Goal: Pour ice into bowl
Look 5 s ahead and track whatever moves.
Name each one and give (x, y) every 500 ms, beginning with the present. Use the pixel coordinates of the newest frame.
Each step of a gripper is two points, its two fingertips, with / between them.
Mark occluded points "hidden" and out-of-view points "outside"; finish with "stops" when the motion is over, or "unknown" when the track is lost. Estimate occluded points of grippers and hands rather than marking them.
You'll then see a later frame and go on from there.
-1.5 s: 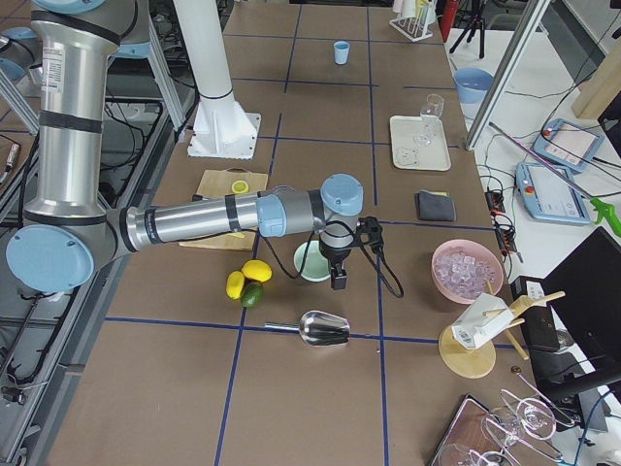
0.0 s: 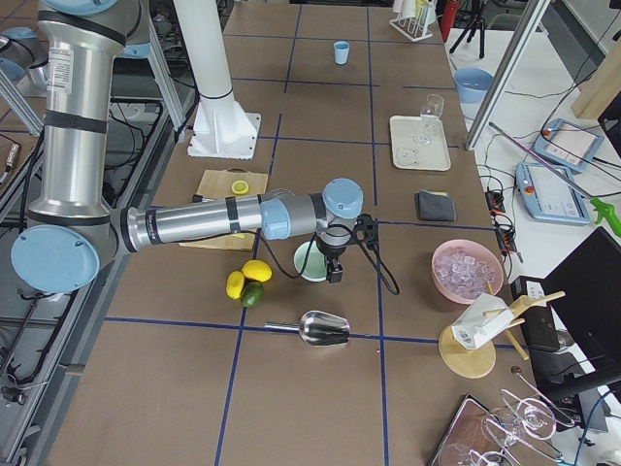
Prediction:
pale green bowl: (313, 260) (313, 260) (313, 260) (313, 260) (327, 212) (337, 165) (334, 127) (335, 117) stops
robot's right gripper: (323, 248)/(330, 278) (326, 254)/(329, 280) (322, 267)/(326, 291) (321, 275)/(322, 283) (327, 239)/(327, 241) (334, 172)/(333, 173) (328, 135)/(328, 136) (326, 129)/(326, 130) (326, 127)/(325, 128) (326, 126)/(325, 127) (330, 114)/(323, 128)

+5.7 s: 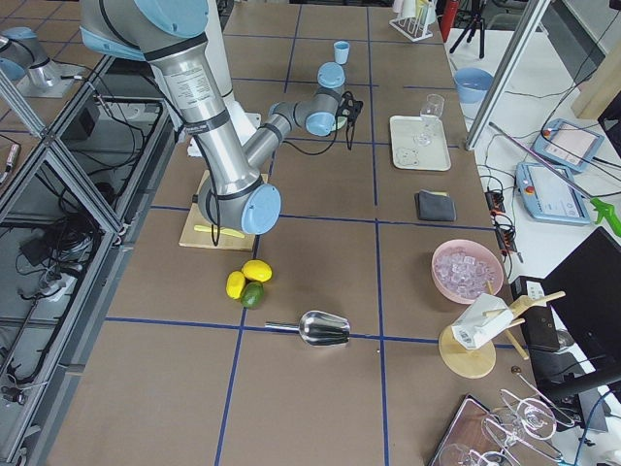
robot's left gripper: outside/(344, 4) (357, 2)/(346, 8) (351, 15)/(342, 20) (340, 24)/(336, 29) (332, 32)/(331, 39) (326, 37)/(325, 45) (328, 41)/(327, 50) (330, 48)/(329, 58) (333, 49)/(333, 59) (340, 50)/(340, 60) (343, 49)/(344, 59)

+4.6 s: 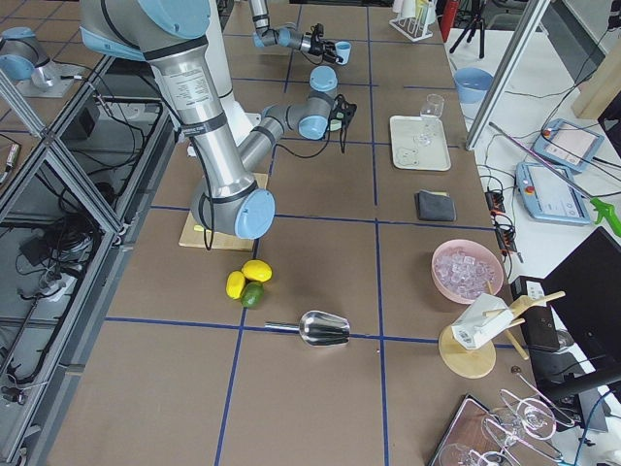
light blue cup: (343, 52) (343, 52) (344, 51) (346, 50) (347, 53) (345, 65) (344, 78) (342, 82) stops
robot's left gripper: (341, 50)/(341, 59) (344, 49)/(345, 59) (346, 50)/(347, 58) (348, 49)/(349, 56) (354, 49)/(352, 59) (354, 72)/(349, 85) (352, 79)/(346, 93) (350, 78)/(342, 90) (346, 81)/(339, 90) (346, 80)/(340, 85) (348, 75)/(343, 80)
robot's right gripper: (332, 117)/(322, 136) (332, 115)/(322, 135) (332, 115)/(322, 134) (331, 116)/(322, 135) (331, 118)/(321, 137) (330, 123)/(320, 142) (330, 127)/(320, 146) (330, 129)/(319, 148) (330, 128)/(319, 147) (329, 135)/(319, 153) (329, 138)/(319, 157)

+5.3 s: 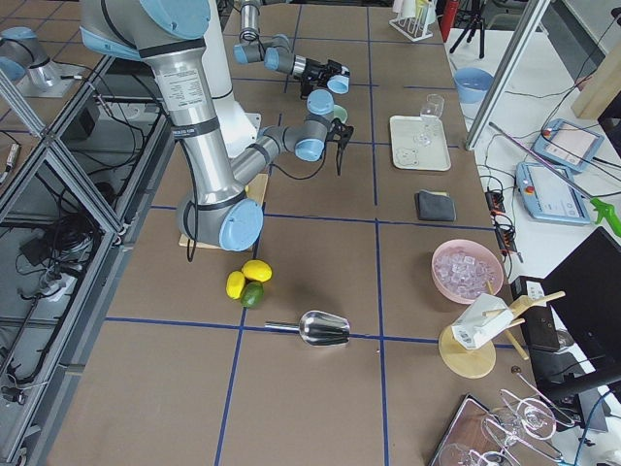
light blue cup: (339, 82) (339, 70) (340, 58) (341, 49) (342, 42) (342, 45) (342, 48) stops
robot's left gripper: (348, 75)/(342, 83) (347, 68)/(340, 81) (342, 58)/(340, 70) (342, 44)/(343, 54) stops

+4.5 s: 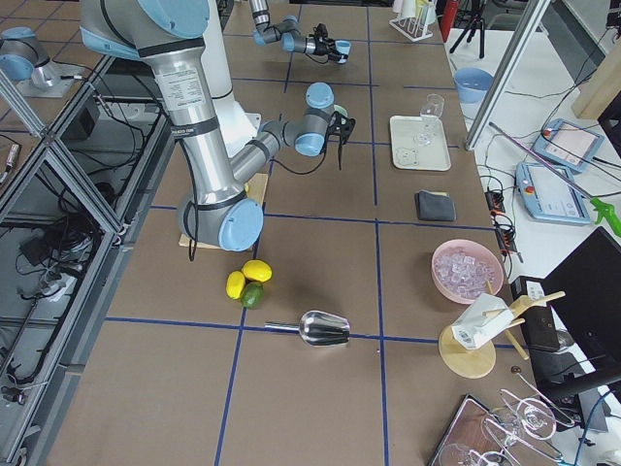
robot's left gripper: (342, 45)/(346, 56) (342, 43)/(346, 54) (342, 37)/(346, 47) (342, 29)/(345, 39) (343, 25)/(343, 37) (348, 22)/(344, 35) (352, 10)/(344, 23) (344, 3)/(335, 13) outside/(338, 9) stops
robot's right gripper: (332, 130)/(322, 150) (332, 130)/(322, 150) (332, 130)/(322, 149) (332, 130)/(321, 150) (332, 130)/(322, 149) (331, 128)/(321, 147) (329, 122)/(320, 141) (327, 108)/(318, 127) (332, 111)/(326, 128) (327, 120)/(323, 133) (326, 126)/(326, 127)

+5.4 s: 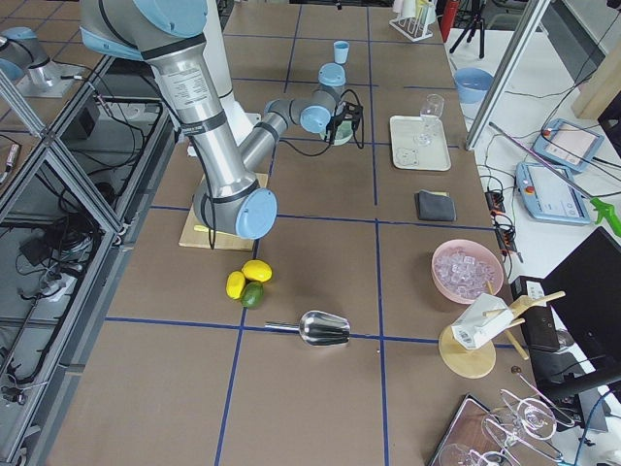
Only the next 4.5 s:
pale green bowl: (338, 131) (332, 171) (327, 210) (324, 227) (322, 231) (321, 233) hidden (321, 233) hidden hidden
robot's left gripper: outside/(338, 8) outside/(338, 8) outside/(338, 8) outside/(338, 7) outside/(339, 6) outside/(339, 6) outside/(338, 7) (342, 0)/(336, 9) (337, 3)/(334, 10) outside
robot's right gripper: (331, 141)/(331, 141) (328, 191)/(328, 192) (322, 230)/(322, 231) (319, 243)/(319, 244) (319, 247)/(318, 249) (324, 246)/(322, 256) (335, 251)/(331, 278) (335, 281)/(336, 313) (330, 285)/(333, 319) (330, 277)/(333, 311)

